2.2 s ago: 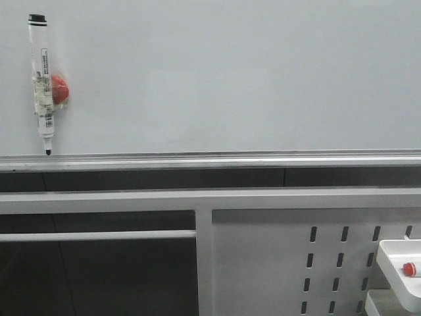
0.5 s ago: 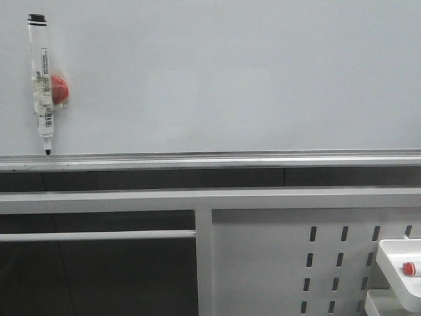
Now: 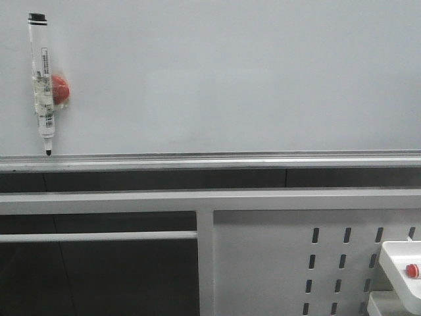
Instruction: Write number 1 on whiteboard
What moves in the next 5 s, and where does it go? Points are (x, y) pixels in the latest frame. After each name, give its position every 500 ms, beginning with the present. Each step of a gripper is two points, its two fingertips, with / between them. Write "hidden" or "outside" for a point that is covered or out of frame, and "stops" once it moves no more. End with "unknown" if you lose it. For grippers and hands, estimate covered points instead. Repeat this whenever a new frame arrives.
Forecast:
white marker with red magnet: (45, 84) (45, 84) (45, 84) (46, 85) (49, 86) (52, 88) (52, 89) (62, 86) (97, 72) (145, 54) (184, 41)
left gripper: outside outside outside (19, 107)/(8, 92) (48, 99)/(27, 84) (76, 91)/(46, 75) (85, 101)/(52, 84) (92, 118)/(62, 98) (108, 116)/(87, 96) (143, 112)/(126, 87) (170, 109)/(158, 80)

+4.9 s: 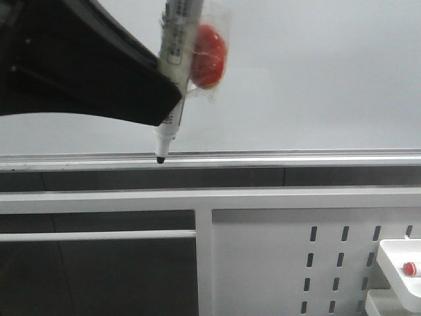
white marker with red magnet: (184, 41) (184, 42) (185, 47) (207, 43) (295, 4) (303, 0) (245, 0) (240, 0) hidden hidden (228, 15)
right gripper: outside outside (167, 16)/(189, 7) (175, 15)/(197, 7) outside outside (280, 9)/(269, 0) (220, 15)/(239, 0) (210, 26)/(230, 0) (208, 34)/(228, 5) (203, 60)/(225, 24)

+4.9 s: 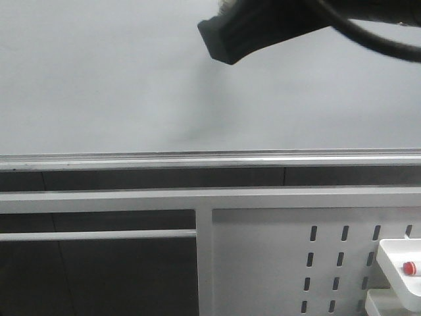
white marker with red magnet: (228, 0) (224, 99) hidden hidden hidden hidden hidden hidden hidden hidden hidden
right gripper: (206, 41)/(227, 10) (189, 169)/(214, 105) outside outside outside outside outside outside outside outside outside

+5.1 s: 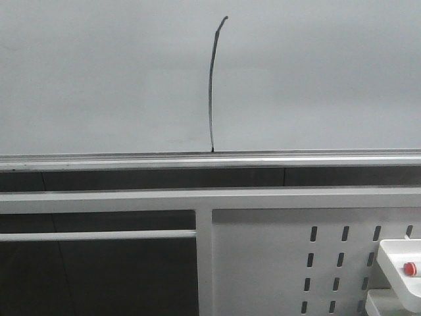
white marker with red magnet: hidden hidden hidden hidden hidden hidden (87, 3) (123, 1) (128, 4) (113, 11) (113, 29)
left gripper: outside outside outside outside outside outside (92, 14)/(75, 0) (132, 4)/(123, 0) (139, 14)/(143, 0) (125, 19)/(138, 0) (124, 37)/(143, 0)

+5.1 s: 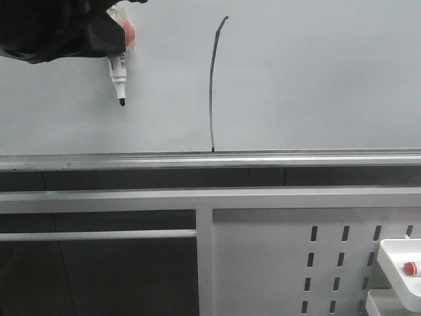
white marker with red magnet: (113, 34) (114, 44) (116, 41) (119, 37) (118, 35) (115, 32) (111, 30) (108, 28) stops
left gripper: (124, 41)/(145, 0) (125, 53)/(142, 6) (126, 51)/(143, 7) (129, 45)/(146, 1) (128, 43)/(146, 0) (113, 35)/(142, 0) (95, 27)/(137, 0) (76, 18)/(132, 0) outside outside outside

